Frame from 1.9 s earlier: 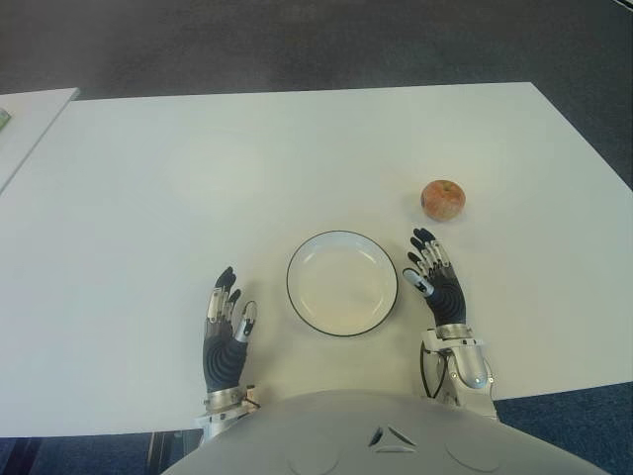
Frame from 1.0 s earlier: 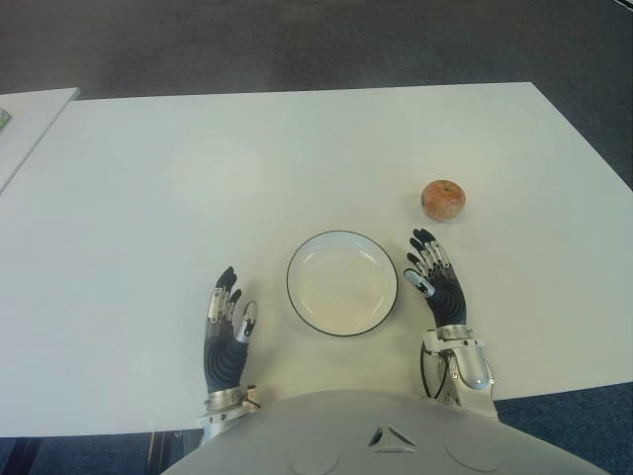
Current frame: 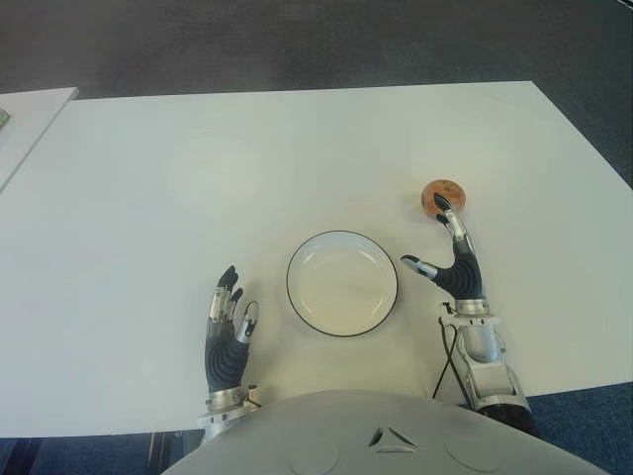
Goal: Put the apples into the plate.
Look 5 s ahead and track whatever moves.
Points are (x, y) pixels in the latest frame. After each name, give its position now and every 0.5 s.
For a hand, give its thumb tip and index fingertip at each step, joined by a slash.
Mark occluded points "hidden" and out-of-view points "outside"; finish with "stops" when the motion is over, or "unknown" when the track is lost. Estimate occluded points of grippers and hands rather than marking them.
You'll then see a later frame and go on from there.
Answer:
left robot hand: (254, 304)/(233, 273) (254, 297)/(235, 266) (254, 291)/(236, 261) (254, 288)/(236, 258) (253, 287)/(235, 257) (252, 286)/(234, 255) stops
right robot hand: (403, 258)/(435, 194) (394, 244)/(432, 172) (391, 228)/(428, 158) (393, 214)/(427, 150) (401, 203)/(430, 143) (408, 193)/(434, 136) (412, 194)/(439, 139) (415, 196)/(436, 142) (417, 198)/(434, 147) (412, 199)/(429, 150) (407, 198)/(425, 150)

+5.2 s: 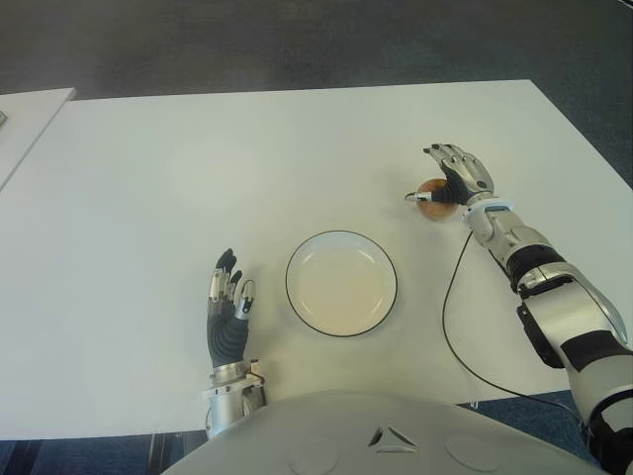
right robot hand: (405, 197)/(423, 150) (399, 201)/(417, 154) (397, 205)/(414, 159) (398, 205)/(416, 160) (399, 206)/(417, 160) (399, 206)/(419, 160) (400, 206)/(418, 160) (399, 207)/(419, 168) (399, 206)/(421, 178) stops

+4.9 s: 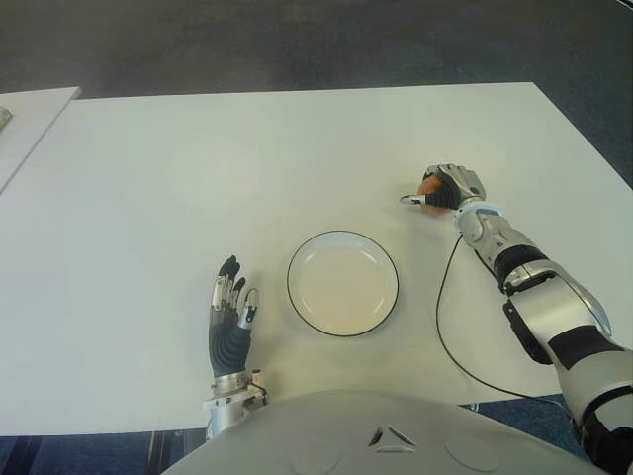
red apple: (438, 194) (438, 194) (439, 194) (442, 193) (441, 189) (439, 184) (434, 170) (420, 164) (405, 168) (383, 178) (365, 198)
right robot hand: (401, 200)/(424, 178) (401, 200)/(424, 179) (402, 201)/(425, 179) (405, 200)/(427, 177) (405, 197)/(425, 173) (404, 193)/(423, 168) (398, 182)/(415, 153) (384, 181)/(399, 147) (370, 192)/(381, 152) (352, 210)/(357, 163) (339, 234)/(338, 184)

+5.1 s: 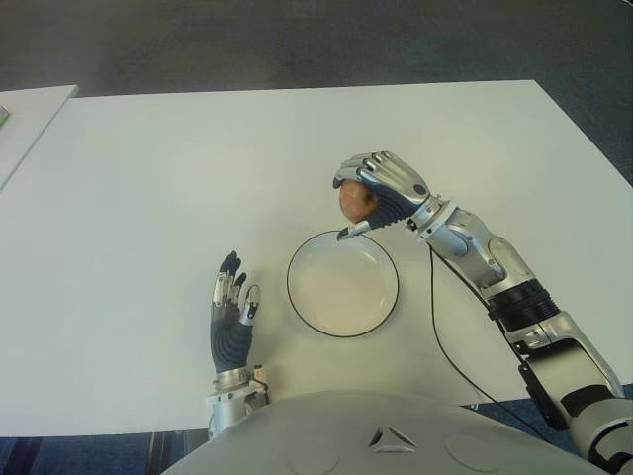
red apple: (363, 201) (354, 234) (353, 259) (352, 269) (351, 272) (350, 271) (350, 271) (350, 270) (350, 274) (344, 282) (332, 287)
right robot hand: (337, 237)/(335, 187) (335, 276)/(325, 223) (338, 305)/(323, 251) (339, 315)/(323, 261) (339, 317)/(322, 264) (337, 316)/(322, 263) (337, 314)/(319, 260) (337, 314)/(308, 252) (339, 317)/(300, 250) stops

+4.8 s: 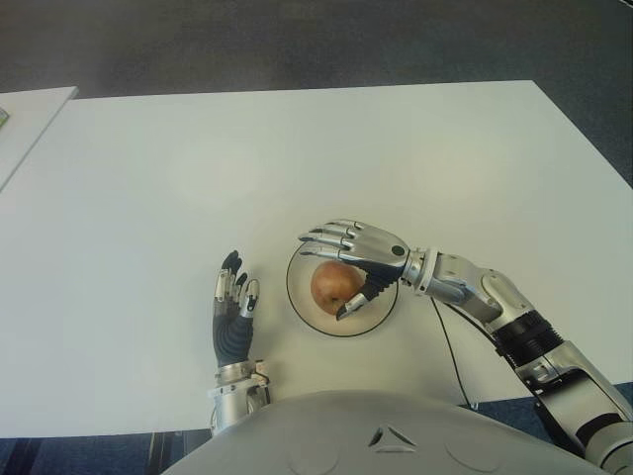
red apple: (336, 288) (324, 285) (326, 283) (342, 284) (352, 281) (350, 279) (343, 278) (339, 279) (343, 285) (351, 283) (348, 273)
left robot hand: (254, 281)/(238, 258) (255, 281)/(239, 258) (255, 280)/(238, 258) (255, 281)/(238, 258) (252, 283)/(237, 259) (249, 287)/(235, 263) (248, 292)/(233, 268) (246, 296)/(231, 271) (238, 292)/(222, 268) stops
right robot hand: (337, 318)/(300, 253) (337, 316)/(301, 251) (337, 311)/(302, 245) (366, 230)/(338, 181) (407, 203)/(389, 171) (433, 209)/(419, 186) (443, 213)/(429, 192) (446, 220)/(433, 199) (438, 225)/(431, 200) (433, 233)/(431, 203) (432, 251)/(429, 214)

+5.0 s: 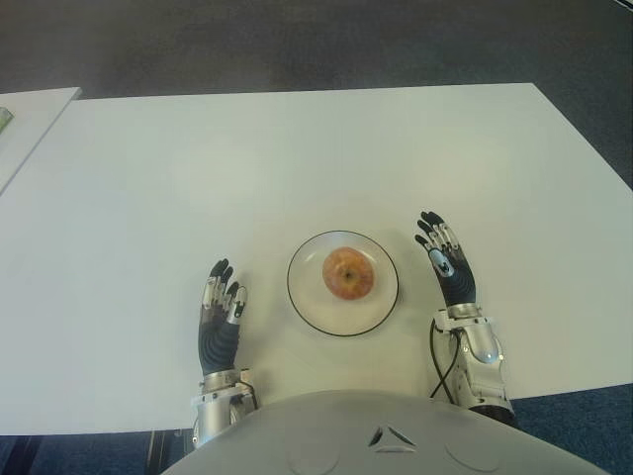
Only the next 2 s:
red apple: (348, 273) (350, 266) (349, 261) stops
right robot hand: (432, 251)/(429, 214) (441, 265)/(438, 224) (445, 270)/(443, 228) stops

